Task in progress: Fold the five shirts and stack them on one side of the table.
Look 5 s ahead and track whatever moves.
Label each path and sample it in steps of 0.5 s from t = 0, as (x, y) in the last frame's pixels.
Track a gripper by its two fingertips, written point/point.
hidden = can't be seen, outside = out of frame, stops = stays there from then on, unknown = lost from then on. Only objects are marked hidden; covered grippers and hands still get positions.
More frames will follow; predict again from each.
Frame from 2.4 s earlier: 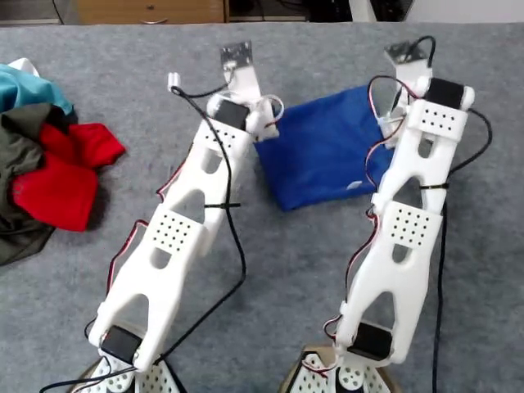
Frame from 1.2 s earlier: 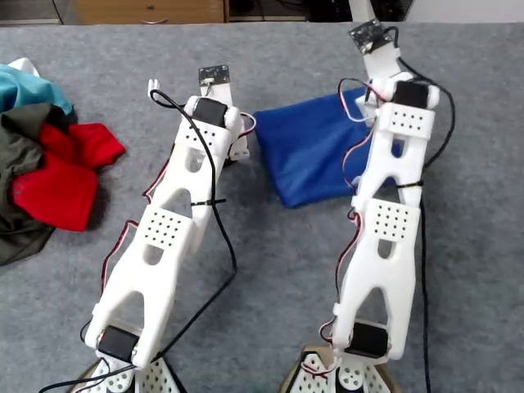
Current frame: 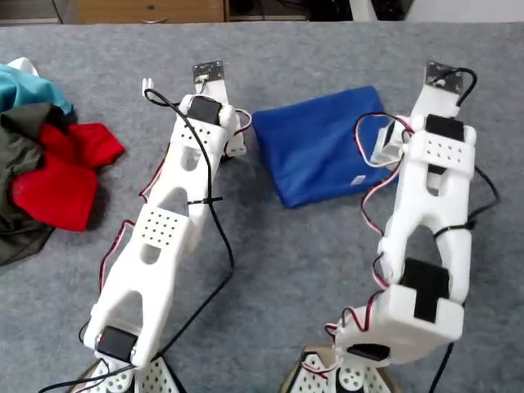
folded blue shirt: (326, 147) (326, 147) (322, 144) (334, 142) (347, 141) (376, 150) (405, 159) stops
right gripper: (412, 166)/(385, 160) (400, 158)/(373, 150) (379, 145)/(368, 142) (395, 137)/(386, 134) (410, 129)/(404, 126) (438, 143)/(431, 139) (466, 158)/(458, 153) (484, 151)/(464, 144) (471, 154)/(448, 148) (458, 156)/(433, 152) (449, 153)/(423, 149)

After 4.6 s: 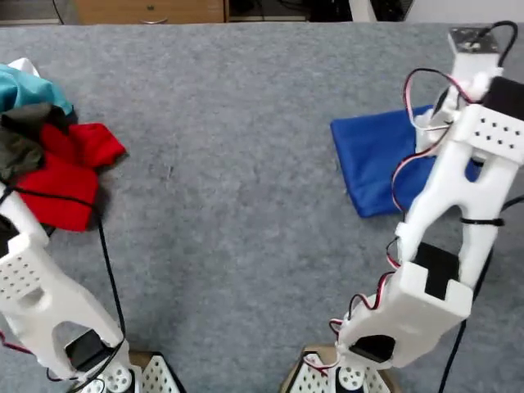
teal shirt: (26, 93) (24, 96) (20, 104) (19, 109) (18, 113) (17, 116) (18, 116) (18, 116) (18, 119) (16, 121) (53, 129)
right gripper: (455, 156)/(430, 152) (448, 152)/(422, 148) (456, 158)/(431, 154) (452, 162)/(427, 159) (449, 167)/(422, 164) stops

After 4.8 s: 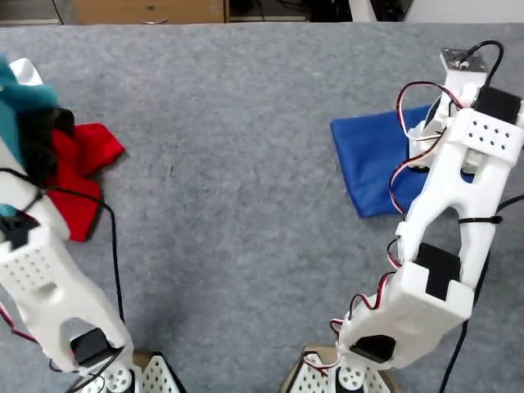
teal shirt: (13, 119) (113, 143) (213, 168) (208, 173) (208, 173) (206, 174) (206, 179) (219, 170) (242, 179) (262, 210) (264, 215)
red shirt: (69, 179) (69, 179) (69, 179) (69, 179) (69, 179) (65, 171) (36, 153) (31, 156) (30, 166) stops
dark olive shirt: (28, 182) (28, 182) (28, 182) (28, 182) (28, 182) (28, 183) (15, 159) (13, 159) (14, 164) stops
white printed shirt: (19, 98) (19, 98) (19, 98) (19, 98) (19, 98) (19, 97) (18, 85) stops
left gripper: outside outside (183, 127)/(215, 123) (97, 164)/(154, 150) (36, 204)/(77, 188) (34, 198)/(53, 191) outside outside outside outside outside
right gripper: (446, 170)/(420, 167) (446, 170)/(420, 167) (446, 170)/(420, 167) (401, 163)/(374, 165) (277, 156)/(257, 170) (234, 174)/(221, 186) (247, 160)/(240, 166) (296, 133)/(289, 139) (333, 151)/(326, 158) (365, 233)/(360, 241) (350, 204)/(343, 218)

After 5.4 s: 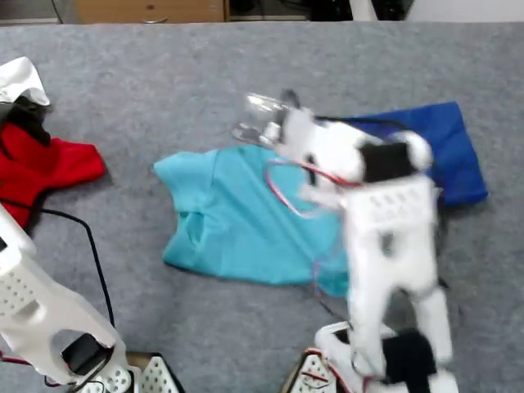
teal shirt: (266, 219) (266, 219) (268, 216) (269, 214) (271, 214) (272, 214) (272, 214) (286, 211) (292, 210) stops
left gripper: outside (2, 199)/(33, 186) (3, 207)/(38, 194) (10, 210)/(49, 198) (20, 208)/(61, 195) (30, 213)/(72, 203) (39, 229)/(82, 224) (39, 229)/(82, 224) (61, 216)/(105, 210) (94, 200)/(136, 191) (112, 193)/(151, 183)
right gripper: (338, 182)/(328, 201) (274, 168)/(266, 180) (290, 147)/(282, 156) (309, 139)/(300, 149) (312, 146)/(301, 159) (300, 153)/(290, 166) (265, 159)/(258, 168) (313, 140)/(306, 149) (336, 145)/(328, 153) (339, 131)/(328, 142) (307, 115)/(292, 128)

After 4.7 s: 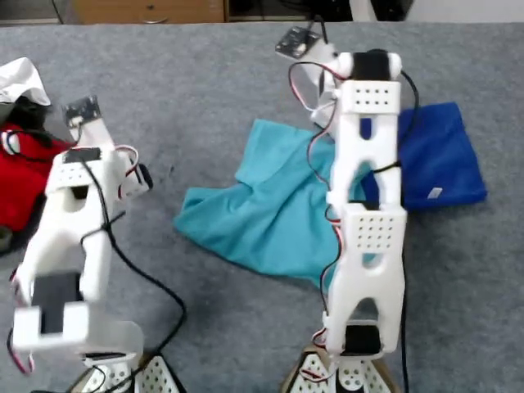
right gripper: (338, 120)/(325, 133) (287, 112)/(270, 124) (280, 121)/(263, 131) (276, 131)/(260, 139) (278, 127)/(265, 139) (280, 125)/(268, 139) (275, 126)/(267, 139) (268, 124)/(263, 136) (265, 125)/(261, 136) (264, 126)/(261, 135) (262, 119)/(259, 126)

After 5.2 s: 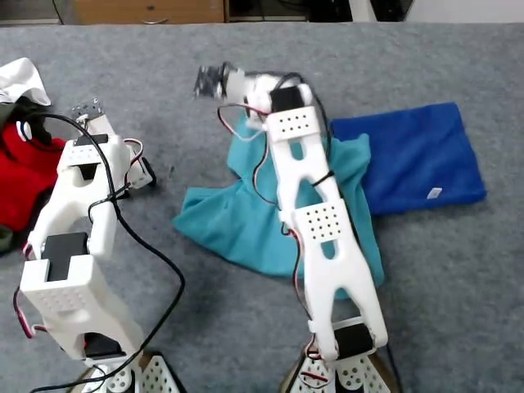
teal shirt: (288, 205) (292, 183) (316, 177) (342, 194) (342, 199) stops
left gripper: (115, 192)/(153, 183) (114, 190)/(152, 179) (135, 170)/(171, 157) (184, 146)/(218, 133) (226, 149)/(256, 137) (236, 151)/(262, 139) (238, 153)/(261, 141) (239, 154)/(259, 143) (240, 155)/(256, 146) (239, 150)/(251, 143) (237, 148)/(247, 142)
right gripper: (260, 114)/(258, 120) (300, 66)/(295, 73) (386, 71)/(380, 76) (434, 111)/(427, 115) (424, 136)/(416, 139) (421, 140)/(413, 143) (419, 140)/(411, 142) stops

